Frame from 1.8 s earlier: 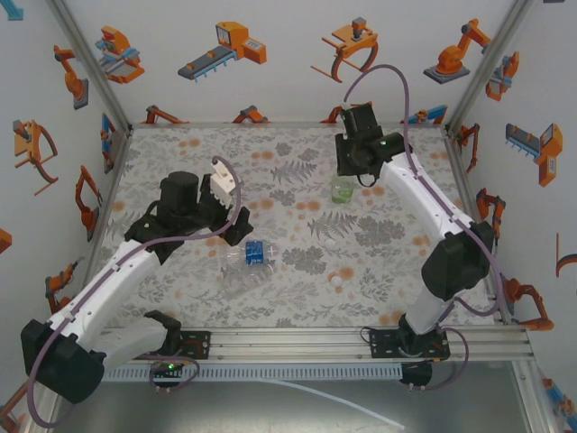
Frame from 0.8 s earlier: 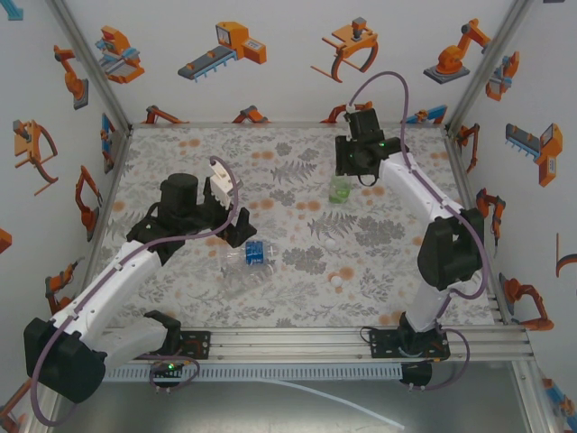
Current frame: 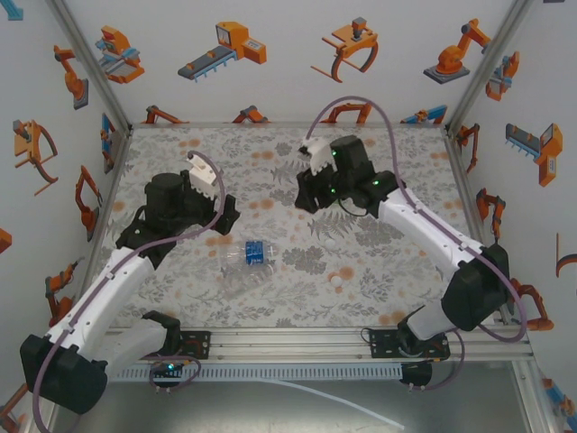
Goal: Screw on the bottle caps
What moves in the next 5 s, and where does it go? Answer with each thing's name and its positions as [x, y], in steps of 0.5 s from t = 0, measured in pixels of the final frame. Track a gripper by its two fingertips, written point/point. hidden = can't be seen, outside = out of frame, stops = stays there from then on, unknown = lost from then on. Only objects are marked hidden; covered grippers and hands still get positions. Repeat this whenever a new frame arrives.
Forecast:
clear unlabeled bottle: [249, 281] [249, 281] [249, 281] [249, 279] [253, 277] [263, 268] [261, 254] [265, 254] stops
robot's left gripper: [212, 184]/[240, 200] [206, 183]/[235, 199] [201, 183]/[232, 198] [199, 183]/[230, 197] [200, 183]/[231, 197] [223, 190]/[247, 209] [273, 223]/[280, 246] [282, 238]/[285, 256] [286, 247]/[288, 261] [285, 250]/[287, 264] [279, 243]/[284, 258]
robot's right gripper: [292, 189]/[303, 181] [247, 253]/[248, 235] [238, 281]/[234, 261] [243, 291]/[240, 271] [246, 289]/[244, 271] [270, 281]/[268, 259] [286, 270]/[279, 248] [286, 271]/[276, 251] [284, 270]/[274, 250] [285, 274]/[272, 250] [283, 272]/[281, 238]

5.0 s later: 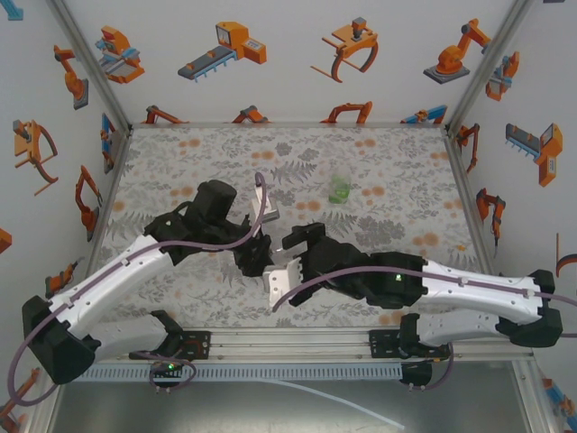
clear unlabeled bottle: [269, 253] [269, 240] [268, 235] [265, 224] [269, 213] [269, 209] [268, 209] [254, 200] [254, 207] [258, 214] [258, 213]
robot's left gripper: [279, 244]/[284, 258] [268, 234]/[276, 249] [267, 228]/[276, 243] [267, 215]/[275, 231] [274, 203]/[276, 221] [278, 200]/[278, 223] [281, 208]/[282, 226] [262, 195]/[267, 210] [264, 205]/[270, 218] [268, 212]/[274, 226] [268, 211]/[275, 225]
robot's right gripper: [283, 272]/[280, 238] [296, 245]/[316, 216] [294, 223]/[315, 206] [290, 196]/[305, 189] [276, 184]/[281, 175] [271, 184]/[275, 173] [266, 186]/[272, 175] [285, 180]/[304, 167] [319, 209]/[341, 206] [328, 252]/[344, 252] [329, 261]/[342, 262]

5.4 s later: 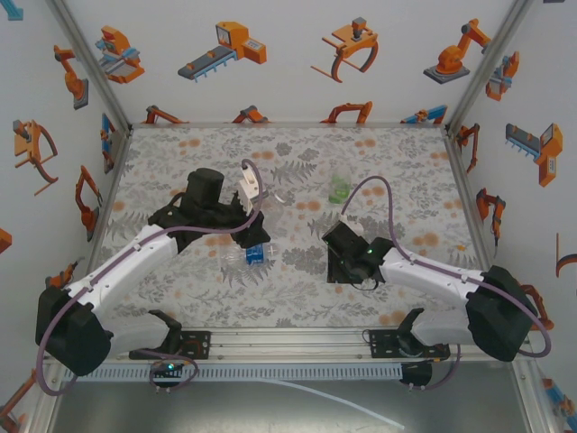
clear unlabeled bottle: [258, 214] [258, 214] [259, 215] [259, 215] [260, 216] [260, 216] [261, 217] [262, 218] [262, 219] [263, 220] [264, 224]
robot's right gripper: [330, 265]/[343, 266] [330, 265]/[342, 266] [330, 265]/[342, 266] [330, 267]/[342, 268] [332, 269]/[338, 269] [326, 265]/[333, 268] [343, 270]/[354, 275] [328, 262]/[342, 262] [322, 267]/[336, 266] stops

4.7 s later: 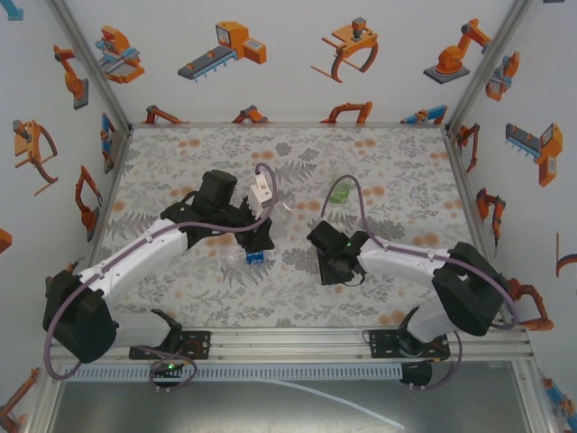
clear unlabeled bottle: [263, 221] [265, 226] [265, 244] [264, 256] [264, 260] [264, 261] [263, 260] [261, 258] [263, 255] stops
white and blue bottle cap: hidden hidden hidden [308, 250] [297, 261] [293, 263] [291, 262] [287, 258] [292, 255] stops
robot's left gripper: [273, 221]/[280, 234] [277, 224]/[283, 238] [278, 241]/[279, 259] [279, 255]/[276, 275] [278, 257]/[276, 277] [277, 262]/[274, 281] [275, 262]/[273, 281] [267, 255]/[267, 274] [271, 251]/[271, 270] [276, 250]/[276, 269] [277, 250]/[276, 270]
robot's right gripper: [323, 268]/[333, 267] [320, 253]/[330, 252] [321, 227]/[330, 222] [301, 247]/[305, 235] [293, 257]/[295, 246] [288, 263]/[290, 251] [287, 259]/[291, 248] [293, 240]/[298, 245] [294, 234]/[300, 243] [288, 228]/[299, 238] [296, 224]/[313, 226]

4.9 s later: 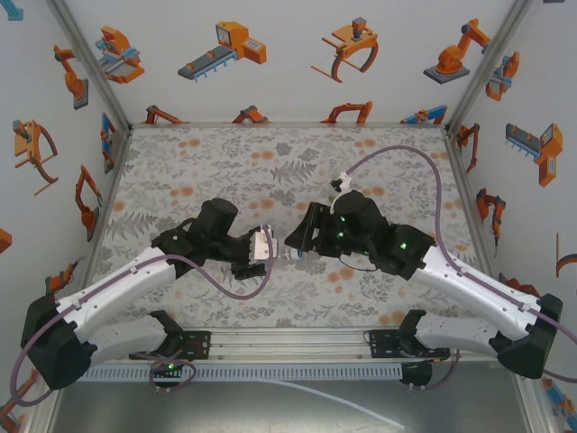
robot's right gripper: [294, 224]/[310, 229] [300, 241]/[310, 223] [293, 263]/[295, 241] [291, 259]/[292, 246] [288, 263]/[289, 250] [286, 254]/[290, 243] [295, 239]/[302, 244] [287, 220]/[308, 226] [286, 256]/[291, 230] [286, 267]/[285, 248] [284, 255]/[287, 242]

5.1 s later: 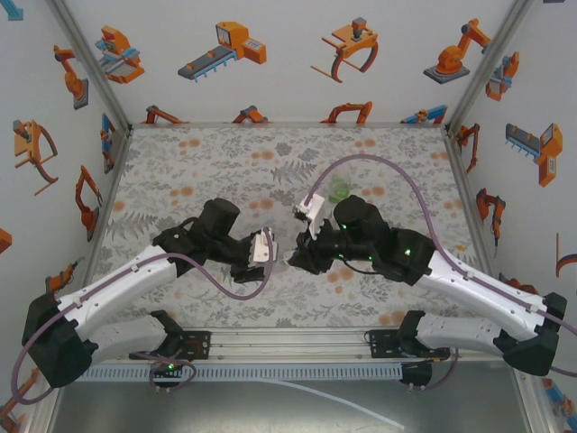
robot's right gripper: [283, 249]/[289, 239] [292, 237]/[300, 242] [289, 219]/[304, 215] [289, 262]/[292, 240] [287, 260]/[288, 247] [292, 238]/[299, 238] [298, 225]/[310, 230] [289, 243]/[297, 227] [285, 260]/[286, 243] [285, 262]/[286, 247] [289, 239]/[296, 235]

